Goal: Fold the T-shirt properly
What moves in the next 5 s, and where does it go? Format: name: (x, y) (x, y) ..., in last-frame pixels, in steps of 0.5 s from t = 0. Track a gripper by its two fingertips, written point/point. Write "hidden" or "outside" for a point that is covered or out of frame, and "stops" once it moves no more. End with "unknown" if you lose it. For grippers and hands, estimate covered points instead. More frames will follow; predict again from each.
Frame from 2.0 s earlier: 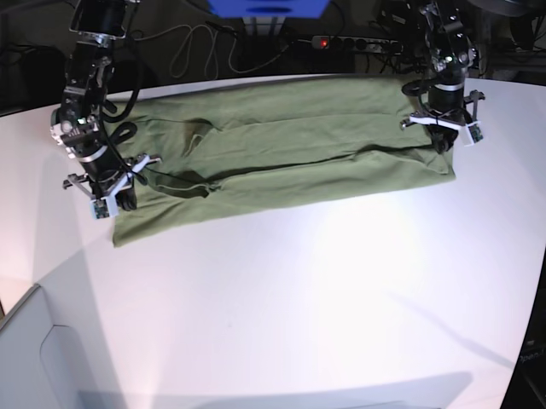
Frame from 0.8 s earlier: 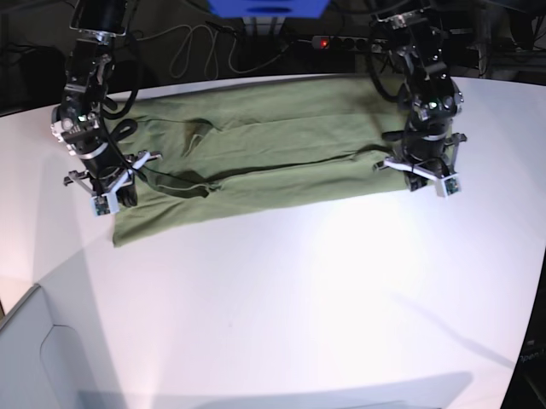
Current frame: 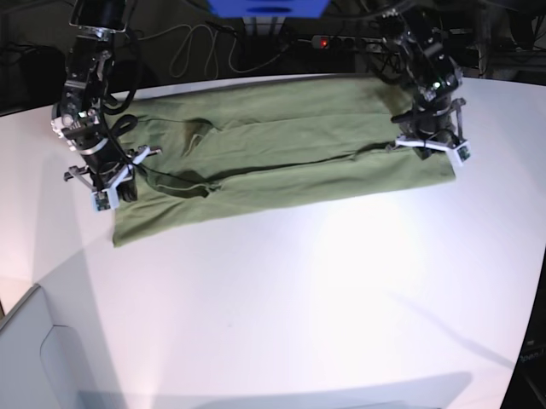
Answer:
robot's left gripper: (440, 151)/(437, 154) (478, 128)/(475, 131) (480, 125)/(477, 128) (484, 125)/(481, 128) (486, 127)/(483, 130) (499, 132)/(489, 144) (496, 129)/(482, 146) (469, 120)/(454, 136) (475, 123)/(457, 138) (463, 105)/(445, 119) (464, 113)/(447, 127)
robot's right gripper: (125, 202)/(124, 202) (126, 202)/(125, 203) (164, 207)/(139, 214) (174, 208)/(173, 208) (165, 189)/(164, 190) (139, 211)/(119, 217) (149, 202)/(128, 207) stops

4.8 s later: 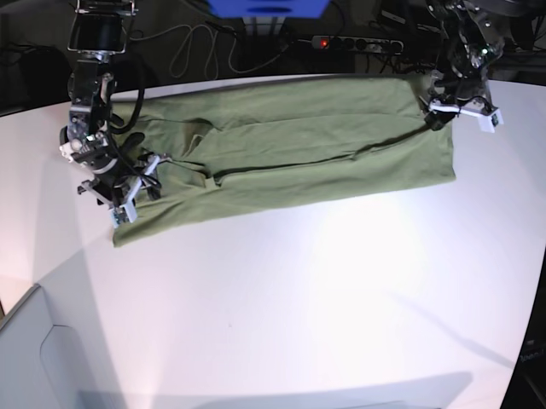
green T-shirt: (273, 149) (273, 149) (273, 149) (273, 149) (276, 149) (275, 149) (262, 150) (245, 152) (229, 155) (224, 156) (220, 156)
robot's left gripper: (465, 110)/(448, 123) (466, 112)/(449, 126) (469, 115)/(453, 129) (468, 114)/(453, 129) (465, 114)/(456, 123) (455, 122)/(453, 123) (411, 155)/(409, 156) (328, 163)/(325, 163) (281, 168)/(278, 168) (253, 167)/(251, 167) (251, 170)/(249, 170)

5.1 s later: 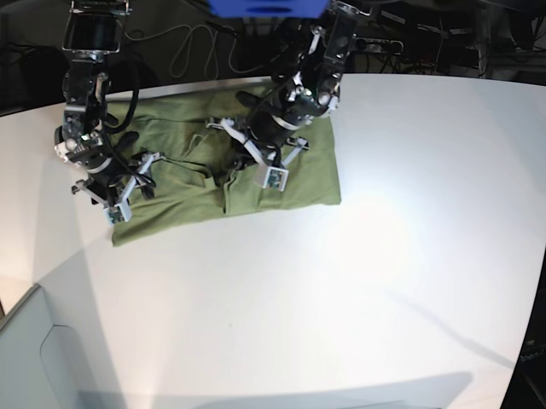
robot's left gripper: (250, 171)/(247, 170) (277, 183)/(246, 176) (315, 157)/(293, 157) (241, 140)/(221, 130) (275, 176)/(254, 165) (391, 169)/(370, 169) (387, 168)/(367, 169) (387, 167)/(367, 168) (387, 166)/(367, 166) (384, 168)/(364, 171) (384, 168)/(364, 170)
robot's right gripper: (142, 201)/(122, 206) (142, 201)/(122, 207) (142, 201)/(122, 207) (117, 198)/(97, 201) (95, 201)/(66, 203) (110, 195)/(80, 195) (120, 190)/(91, 190) (115, 195)/(85, 194) (121, 184)/(92, 183) (127, 175)/(101, 175) (131, 174)/(120, 175)

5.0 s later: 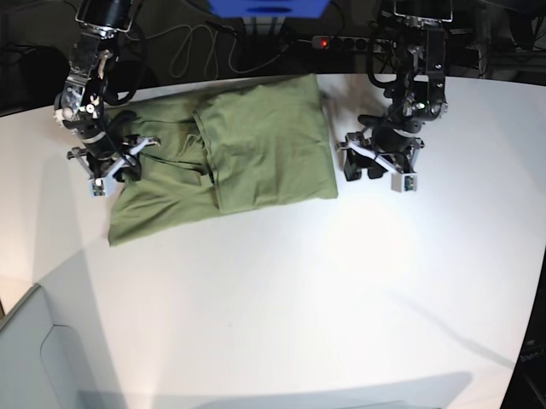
green T-shirt: (220, 153) (229, 151) (244, 148) (274, 146) (271, 146) (267, 145) (269, 145) stops
robot's left gripper: (384, 168)/(364, 170) (380, 168)/(360, 170) (364, 169)/(344, 170) (365, 168)/(346, 170) (368, 165)/(349, 166) (368, 165)/(349, 166) (368, 165)/(349, 166) (369, 163)/(349, 164) (369, 162)/(349, 162) (405, 158)/(386, 162) (456, 162)/(437, 169)
robot's right gripper: (131, 174)/(120, 175) (130, 165)/(129, 165) (188, 184)/(186, 184) (305, 162)/(304, 164) (277, 176)/(276, 178) (271, 167)/(270, 168) (285, 161)/(284, 162) (286, 160)/(284, 161) (293, 166)/(292, 167) (301, 152)/(282, 170) (274, 186)/(250, 205)

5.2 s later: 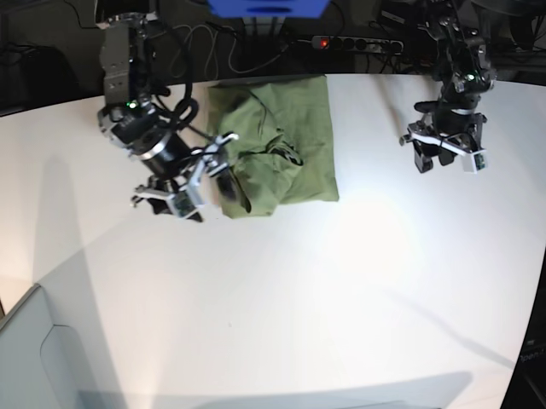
robot's left gripper: (457, 161)/(438, 168) (456, 161)/(437, 167) (460, 151)/(441, 157) (461, 165)/(442, 172) (463, 167)/(444, 174) (463, 167)/(445, 175) (464, 167)/(445, 174) (464, 167)/(446, 174) (517, 161)/(501, 173) (513, 151)/(497, 163) (513, 152)/(497, 163)
robot's right gripper: (226, 206)/(198, 221) (277, 190)/(251, 205) (281, 206)/(253, 223) (234, 172)/(205, 185) (251, 142)/(224, 157) (241, 140)/(240, 140) (307, 106)/(306, 107) (329, 79)/(318, 99) (297, 144)/(274, 168) (284, 159)/(260, 178) (289, 148)/(266, 167)

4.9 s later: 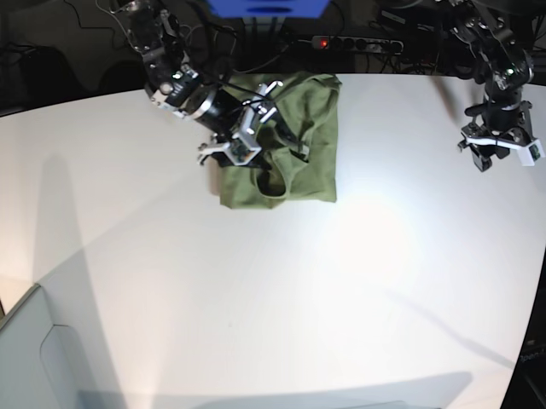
green T-shirt: (278, 141) (278, 141) (282, 143) (293, 149) (299, 149) (299, 149) (299, 149) (298, 149) (297, 149) (294, 155) (238, 164)
robot's left gripper: (513, 152)/(497, 163) (513, 151)/(497, 162) (511, 145)/(495, 156) (512, 143)/(496, 154) (511, 143)/(495, 154) (494, 144)/(477, 155) (419, 160)/(397, 170) (373, 137)/(352, 146) (355, 134)/(331, 143) (353, 149)/(351, 150) (284, 183)/(282, 182)
robot's right gripper: (285, 153)/(261, 172) (281, 175)/(280, 176) (330, 200)/(329, 201) (341, 220)/(340, 221) (369, 193)/(359, 205) (343, 188)/(313, 214) (275, 175)/(243, 194) (220, 172)/(186, 187) (221, 165)/(187, 179) (190, 175)/(155, 186) (134, 179)/(99, 184)

